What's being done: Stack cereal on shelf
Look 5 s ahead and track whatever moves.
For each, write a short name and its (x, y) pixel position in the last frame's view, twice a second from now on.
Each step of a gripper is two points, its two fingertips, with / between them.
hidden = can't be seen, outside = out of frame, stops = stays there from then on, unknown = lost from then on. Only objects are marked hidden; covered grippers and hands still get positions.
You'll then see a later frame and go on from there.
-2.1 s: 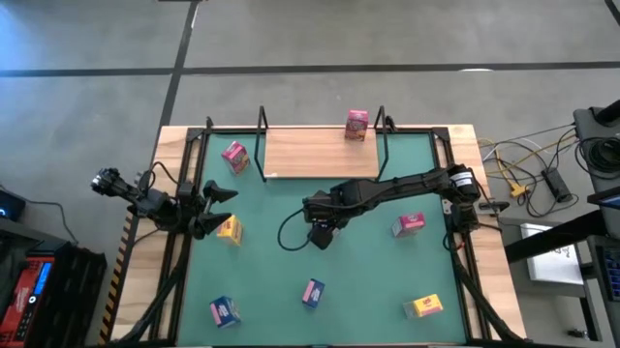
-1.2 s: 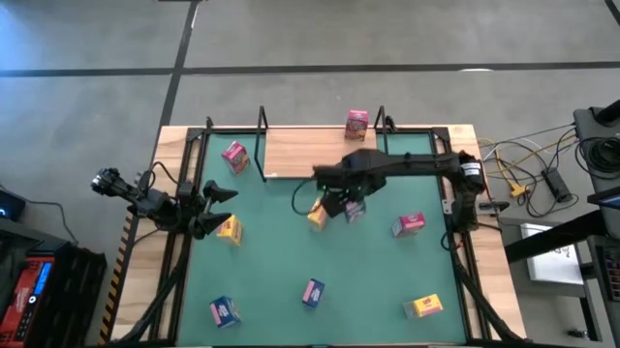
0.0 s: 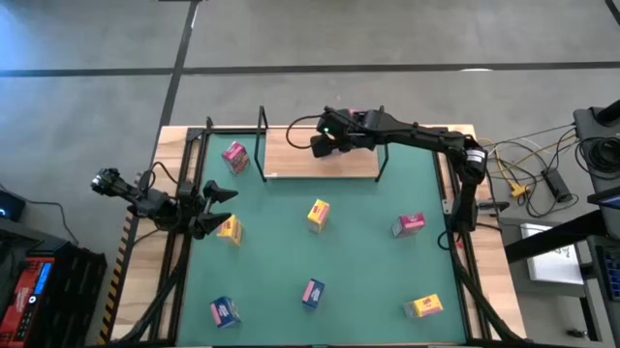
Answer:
robot's right gripper: (326, 143)/(343, 139) (325, 134)/(341, 131) (321, 128)/(338, 126) (320, 128)/(337, 126) (320, 127)/(337, 125) (323, 133)/(339, 130) (327, 138)/(344, 136) (324, 136)/(341, 134) stops

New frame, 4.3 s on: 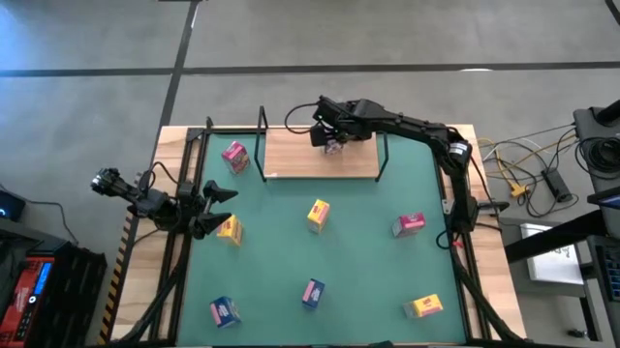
blue cereal box: (333, 139) (332, 139) (331, 139) (330, 138) (330, 137) (329, 135) (328, 133) (328, 130) (327, 127) stops

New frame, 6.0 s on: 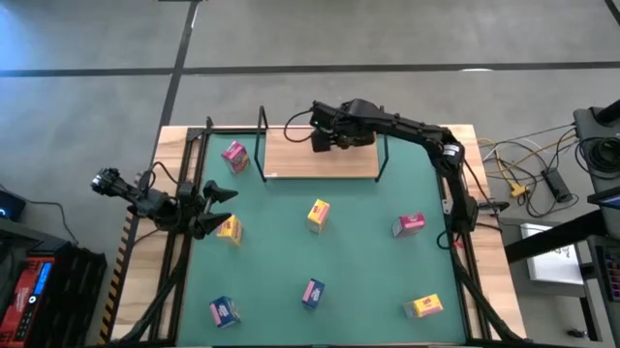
pink cereal box: (409, 224) (409, 224) (409, 224) (409, 224) (409, 224) (409, 224) (409, 224) (409, 224) (416, 251) (418, 256) (418, 256)
robot's right gripper: (331, 145)/(349, 143) (350, 151)/(356, 149) (364, 156)/(371, 155) (366, 168)/(370, 167) (371, 178)/(372, 175) (377, 186)/(376, 183) (376, 189)/(375, 188) (376, 190)/(375, 188) (380, 210)/(381, 217) (378, 205)/(377, 208) (378, 203)/(376, 202)

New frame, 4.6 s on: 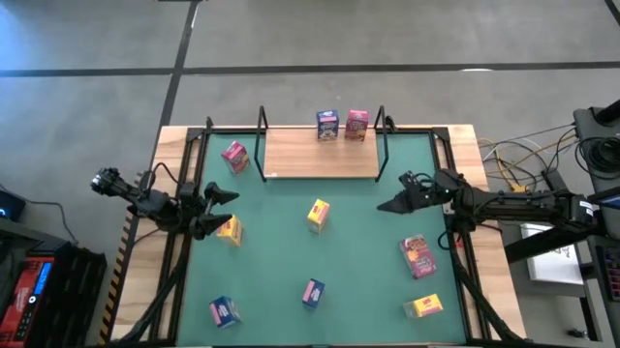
robot's right gripper: (379, 207)/(377, 208) (377, 200)/(375, 199) (377, 198)/(375, 195) (374, 178)/(375, 176) (390, 182)/(395, 180) (395, 203)/(401, 203) (401, 223)/(408, 222) (405, 241)/(413, 239) (405, 251)/(419, 250) (403, 258)/(428, 251) (404, 258)/(429, 251)

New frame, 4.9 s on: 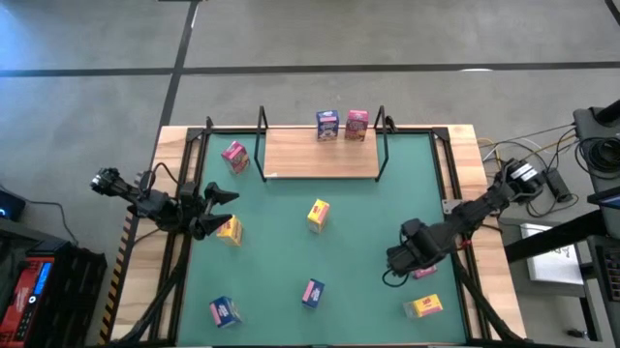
pink cereal box: (418, 256) (422, 256) (398, 248) (398, 250) (397, 252) (396, 253) (394, 253) (390, 257) (393, 270) stops
robot's right gripper: (405, 258)/(430, 250) (405, 257)/(429, 251) (384, 254)/(407, 247) (391, 257)/(414, 249) (391, 262)/(414, 253) (391, 265)/(414, 256) (392, 264)/(409, 258) (382, 267)/(402, 264) (381, 273)/(403, 273) stops

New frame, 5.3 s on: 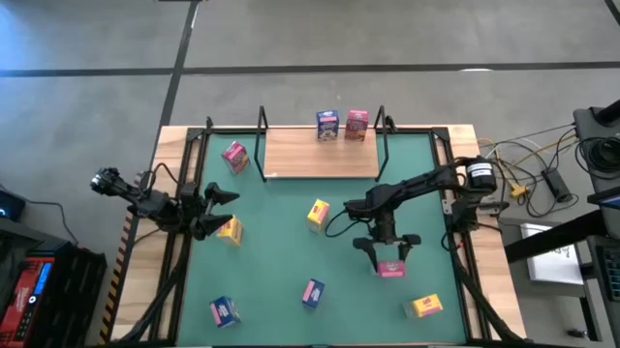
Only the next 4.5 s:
robot's right gripper: (377, 272)/(399, 271) (376, 268)/(398, 267) (373, 264)/(399, 263) (372, 257)/(397, 256) (371, 243)/(396, 241) (374, 233)/(396, 226) (381, 238)/(384, 218) (379, 237)/(373, 215) (371, 237)/(364, 215) (363, 238)/(360, 216)

